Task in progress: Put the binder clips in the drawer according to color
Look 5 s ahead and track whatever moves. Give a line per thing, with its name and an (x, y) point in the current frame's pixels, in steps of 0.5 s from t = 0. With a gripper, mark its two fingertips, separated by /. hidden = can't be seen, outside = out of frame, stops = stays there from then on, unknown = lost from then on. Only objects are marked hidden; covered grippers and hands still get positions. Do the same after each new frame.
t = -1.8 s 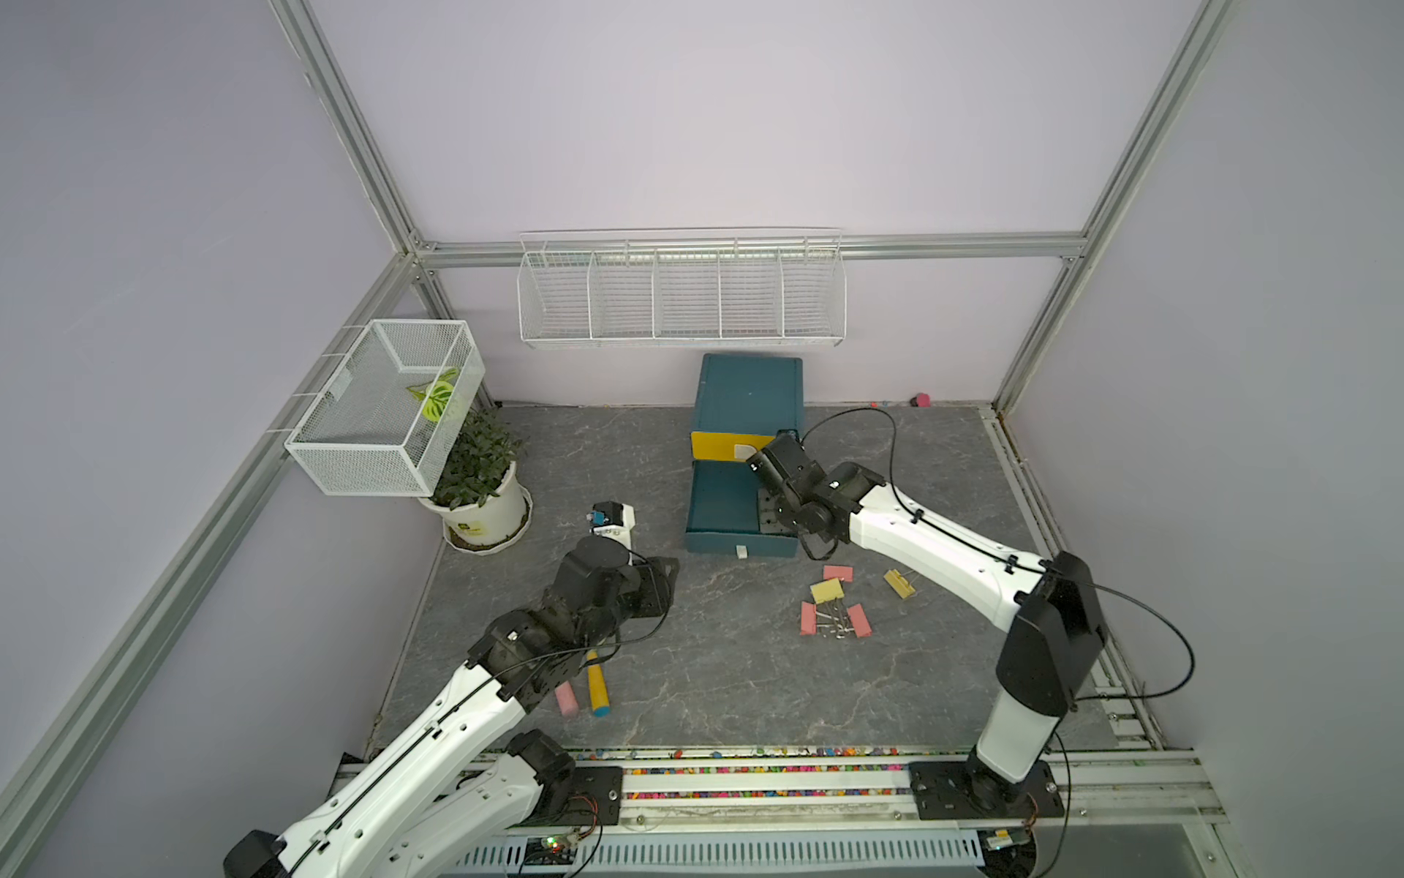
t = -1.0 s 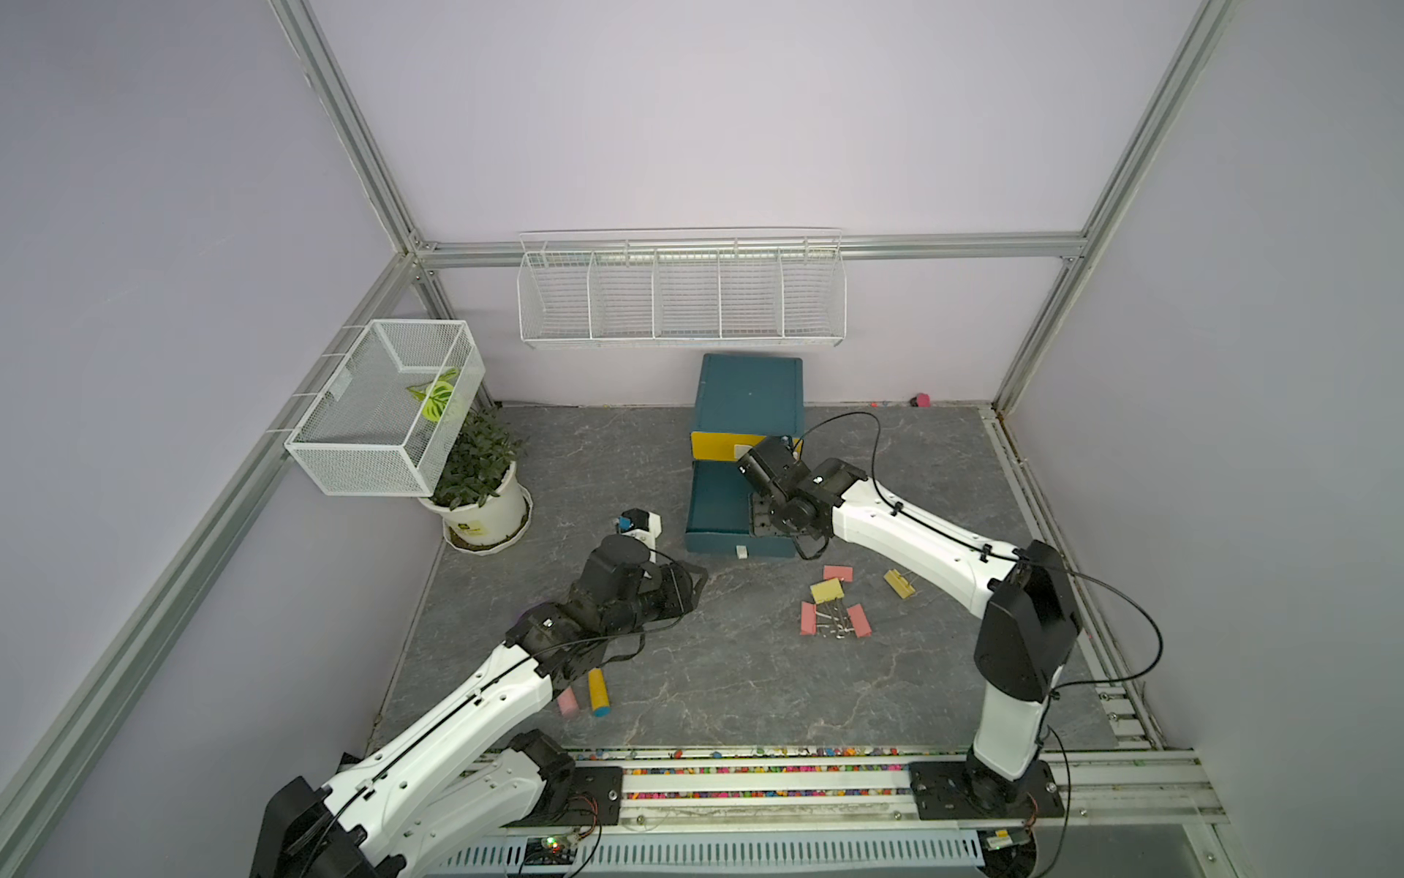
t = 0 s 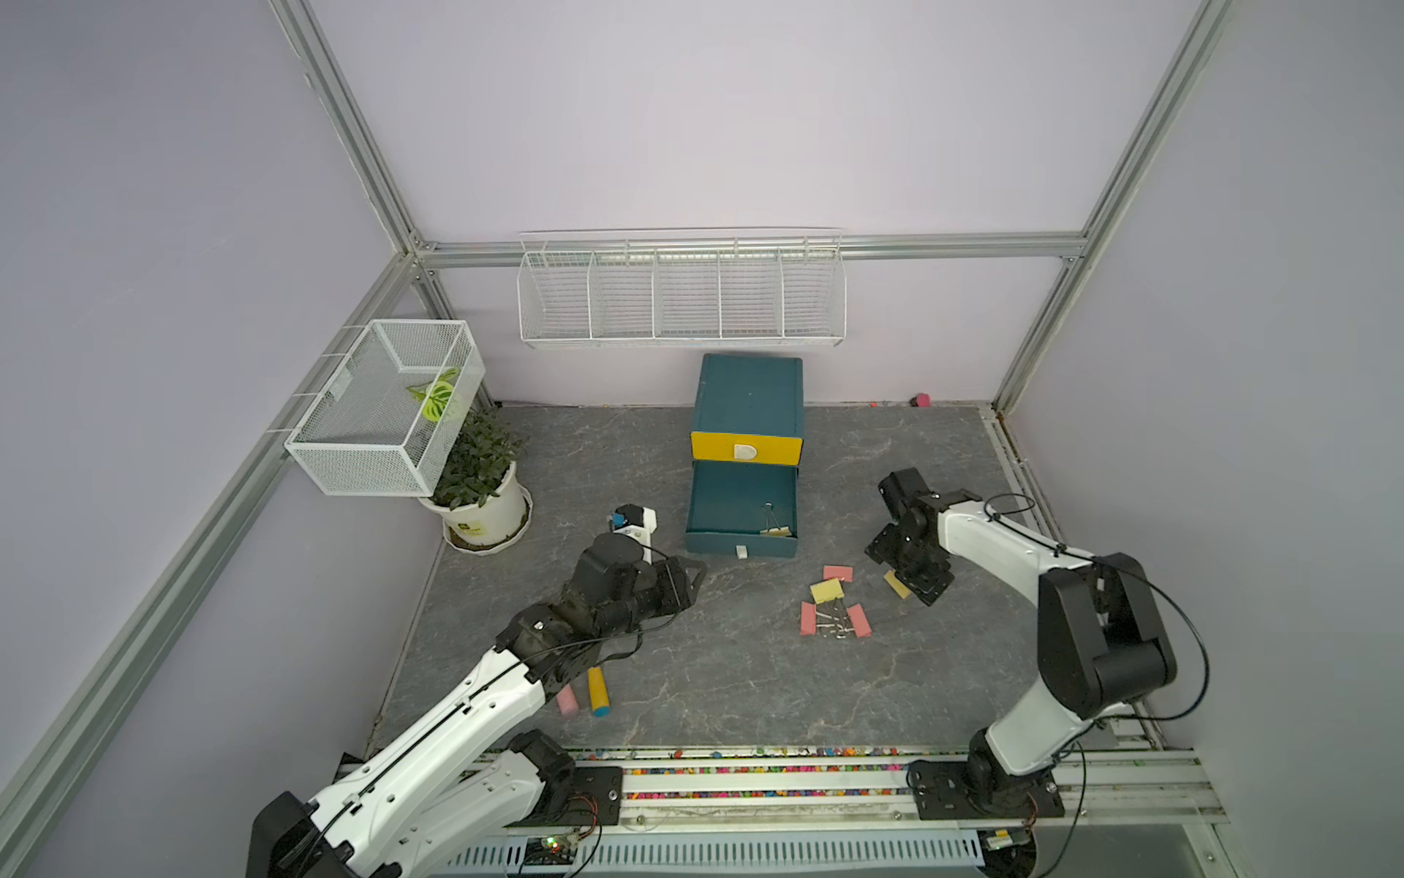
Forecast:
yellow binder clip: (899, 584) (899, 584) (897, 582) hidden hidden hidden hidden hidden (759, 520) stops
right gripper: (873, 553)/(921, 597) (875, 553)/(917, 597) (886, 571)/(908, 593) (875, 555)/(897, 575) (789, 508)/(795, 525) (737, 515)/(755, 527) (750, 523)/(769, 536) (782, 546)/(795, 570) (805, 565)/(814, 598) (804, 578)/(814, 608) (812, 580)/(819, 602)

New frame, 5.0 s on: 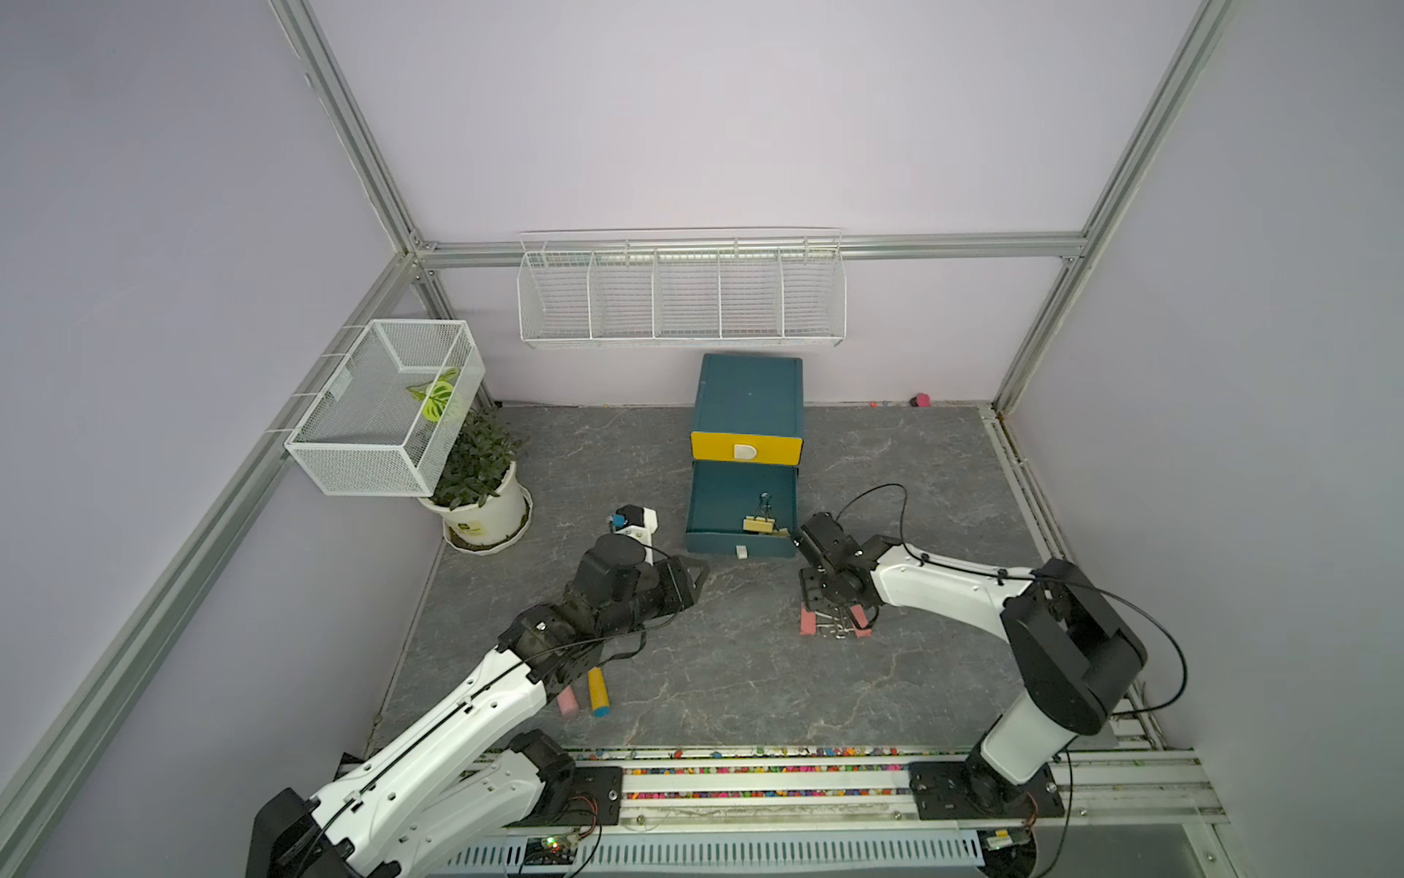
yellow binder clip: (759, 520) (759, 520) (759, 520) (759, 520) hidden hidden (759, 520) (759, 520) (759, 520) (759, 518) (759, 491)
yellow binder clip: hidden hidden hidden hidden hidden (709, 509) (709, 509) (709, 509) (709, 509) (711, 507) (713, 480)
teal drawer: (741, 509) (741, 509) (741, 509) (741, 509) (741, 509) (741, 509) (741, 509) (741, 509) (742, 509) (744, 507) (744, 478)
left gripper: (706, 564)/(695, 597) (711, 564)/(700, 597) (715, 564)/(704, 597) (725, 580)/(711, 610) (729, 581)/(716, 609) (730, 580)/(719, 604) (737, 569)/(728, 591) (743, 556)/(737, 576) (744, 550)/(737, 570) (744, 547)/(737, 562) (744, 516)/(737, 529)
right gripper: (812, 582)/(818, 604) (823, 562)/(827, 586) (797, 520)/(801, 543) (724, 500)/(728, 522) (708, 500)/(713, 523) (706, 494)/(713, 529) (788, 490)/(791, 529) (827, 537)/(831, 574) (844, 574)/(856, 611) (843, 579)/(858, 616) (838, 592)/(860, 629)

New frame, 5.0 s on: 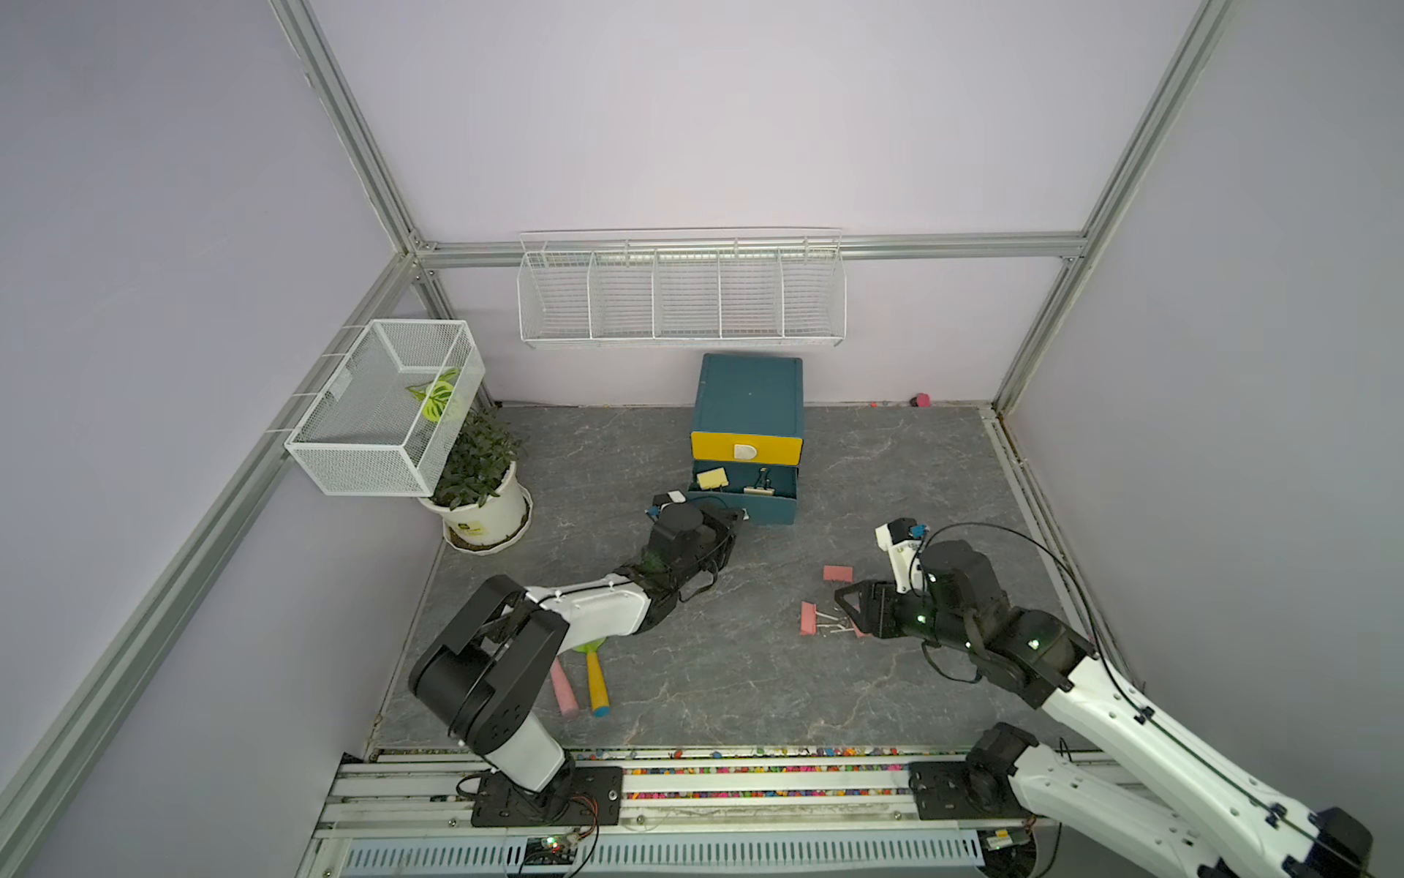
teal drawer: (744, 476) (746, 452) stops
teal drawer: hidden (746, 472) (746, 472) (746, 472) (746, 472) (746, 472) (746, 478) (746, 485) (746, 492) (748, 520) (750, 531)
left gripper: (744, 514)/(737, 527) (746, 492)/(739, 505) (746, 483)/(741, 496) (739, 485)/(737, 500) (735, 500)/(733, 514) (739, 506)/(735, 517) (741, 512)/(737, 522) (744, 518)/(739, 528) (746, 525)/(741, 533) (750, 558)/(744, 566) (752, 569)/(746, 577)
right gripper: (838, 593)/(860, 630) (838, 593)/(860, 630) (838, 593)/(860, 630) (838, 593)/(860, 630) (838, 593)/(860, 630) (838, 593)/(860, 630) (840, 595)/(861, 632) (842, 598)/(861, 634) (845, 601)/(862, 637) (847, 601)/(858, 634) (834, 564)/(836, 601)

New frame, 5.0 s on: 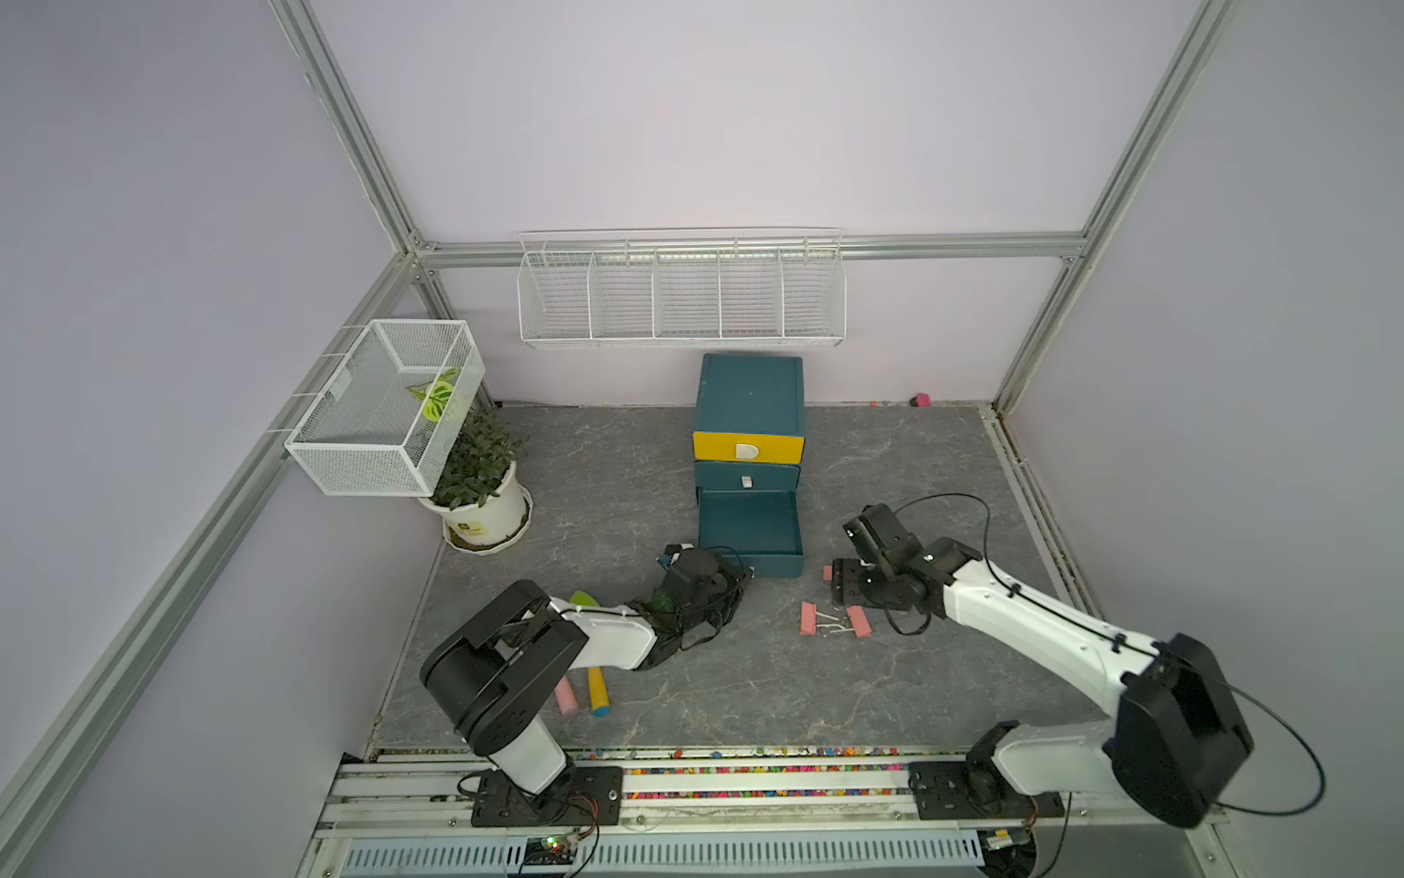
pink binder clip: (838, 575) hidden hidden hidden hidden hidden hidden (774, 544) stops
left gripper: (752, 569)/(746, 577) (748, 573)/(741, 584) (737, 574)/(730, 588) (717, 578)/(709, 595) (692, 581)/(683, 603) (688, 579)/(679, 601) (685, 576)/(676, 598) (681, 567)/(672, 592) (677, 552)/(670, 580) (669, 542)/(663, 573) (665, 547)/(658, 577)
right gripper: (834, 564)/(836, 601) (816, 549)/(818, 582) (822, 556)/(824, 580) (805, 545)/(807, 565) (767, 523)/(770, 543) (756, 533)/(763, 553) (768, 530)/(774, 558) (794, 558)/(807, 587) (809, 631)/(838, 650) (814, 643)/(847, 659) (803, 628)/(834, 641)

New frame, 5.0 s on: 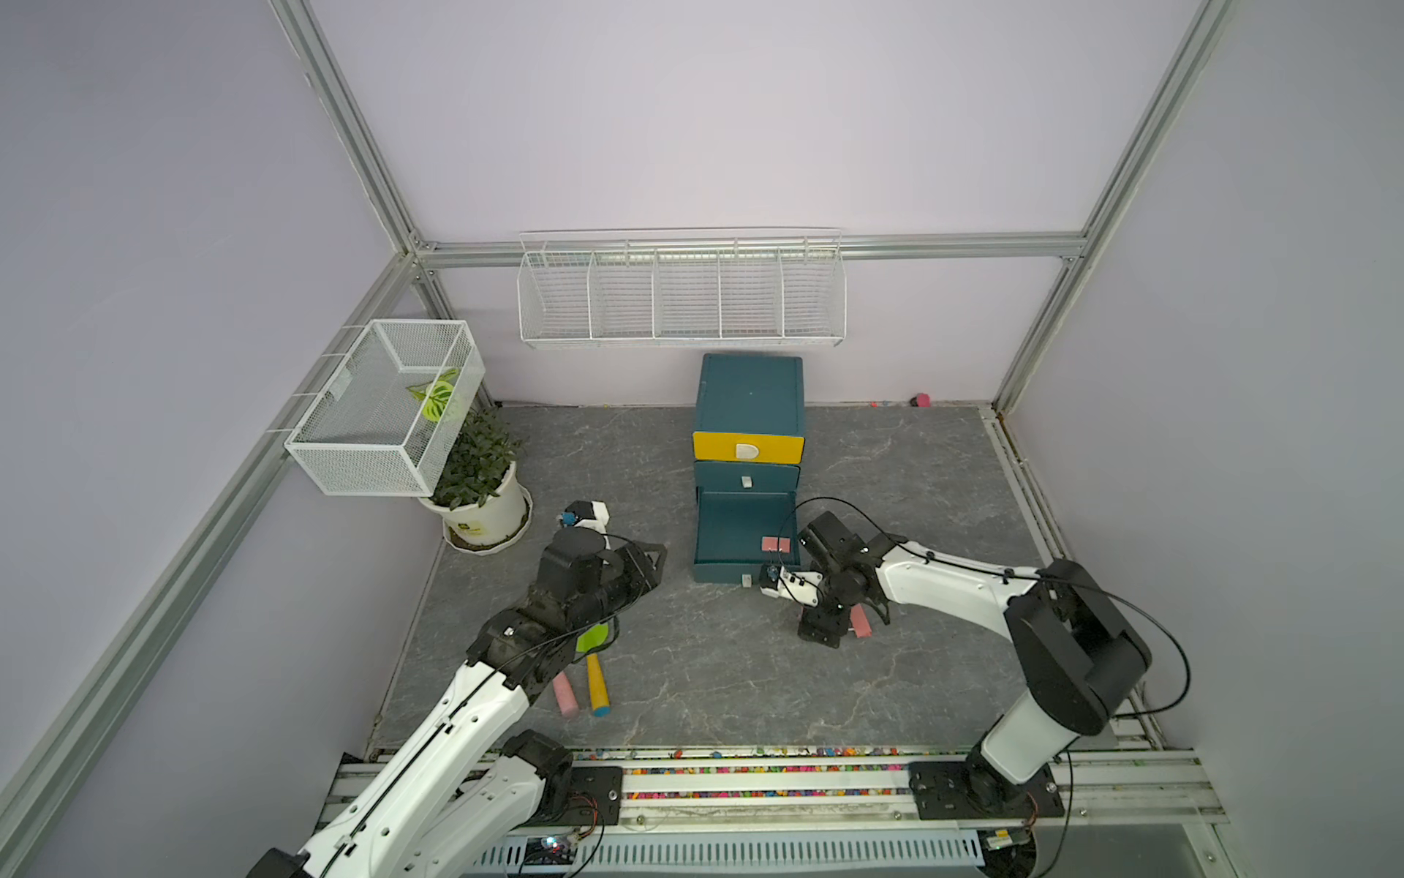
pink binder clip: hidden hidden (798, 562) hidden hidden (744, 547) stops
pink binder clip: (856, 621) (856, 621) (856, 621) (856, 621) (856, 621) (856, 621) (856, 621) (856, 621) (854, 619) (849, 612) (834, 577)
right gripper: (803, 628)/(834, 641) (803, 621)/(825, 632) (797, 577)/(819, 590) (747, 542)/(767, 555) (749, 543)/(772, 561) (786, 564)/(807, 590) (826, 603)/(840, 637) (838, 618)/(849, 653) (836, 611)/(844, 642) (836, 608)/(842, 632) (825, 577)/(831, 601)

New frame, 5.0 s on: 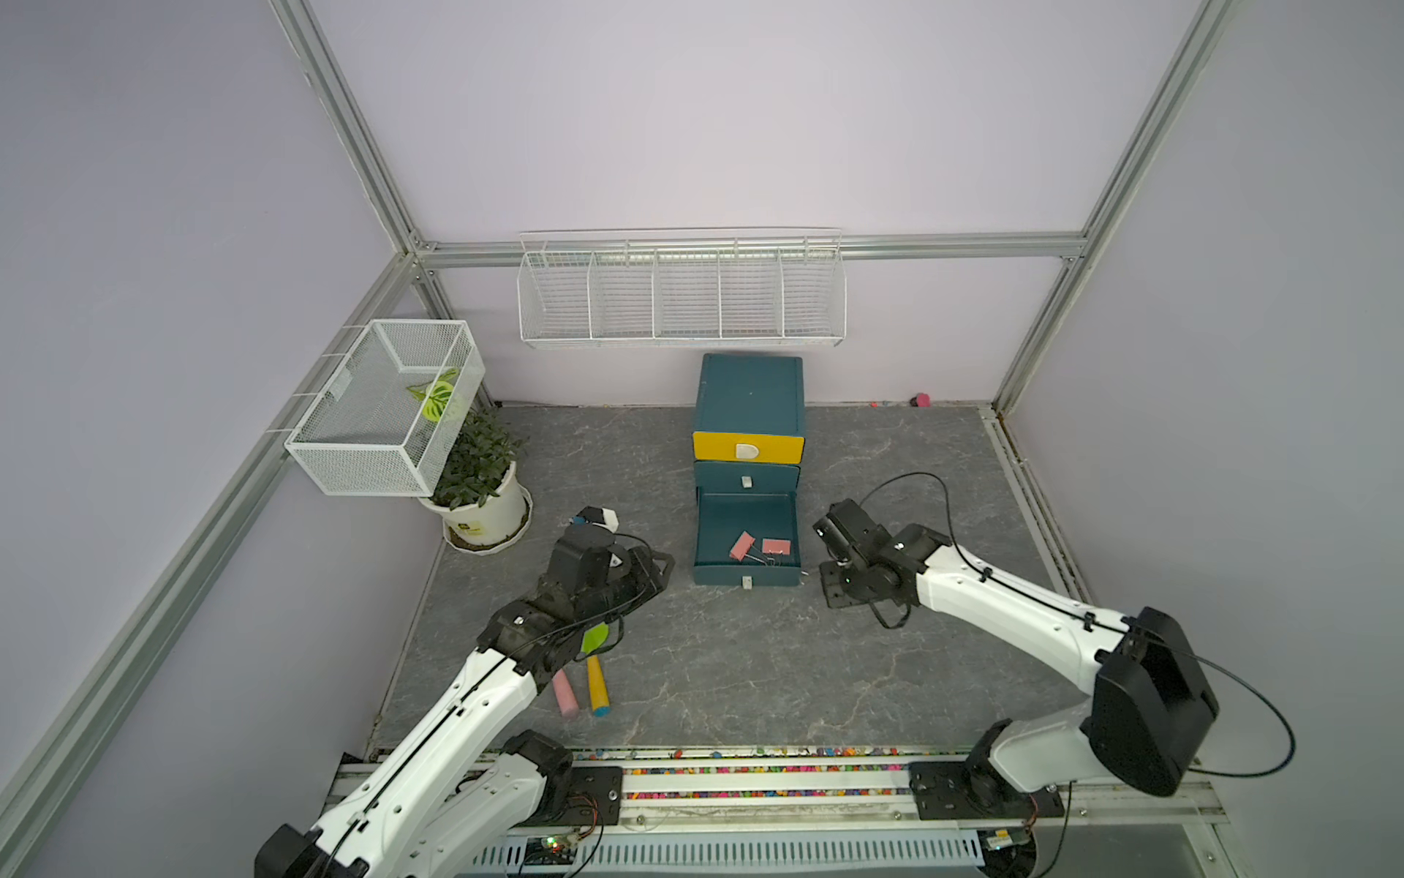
pink binder clip: (777, 547) hidden hidden (777, 547) (777, 547) (777, 542) (776, 540) (774, 520) (772, 496) hidden hidden
pink binder clip: (744, 547) (744, 547) (744, 547) (744, 547) (744, 547) (746, 544) (746, 542) (744, 522) (744, 496) hidden hidden
pink binder clip: (834, 577) hidden hidden (763, 553) (763, 553) (766, 551) (765, 548) (763, 529) hidden hidden hidden
teal drawer: (746, 540) (746, 540) (746, 540) (746, 540) (746, 540) (748, 536) (748, 533) (746, 514) (746, 485) (746, 472) (746, 472)
left gripper: (673, 558)/(663, 586) (709, 582)/(695, 604) (728, 597)/(713, 617) (741, 597)/(731, 615) (748, 582)/(741, 597) (750, 577)/(744, 590) (751, 572)/(745, 586) (744, 553)/(737, 566) (739, 525)/(733, 538) (741, 505)/(735, 518) (737, 506)/(732, 520)
right gripper: (825, 577)/(831, 601) (750, 540)/(757, 560) (748, 542)/(755, 564) (794, 536)/(798, 566) (814, 553)/(818, 588) (818, 555)/(825, 590) (821, 561)/(828, 596) (827, 569)/(836, 606) (831, 571)/(840, 608) (834, 575)/(842, 612) (840, 566)/(844, 601)

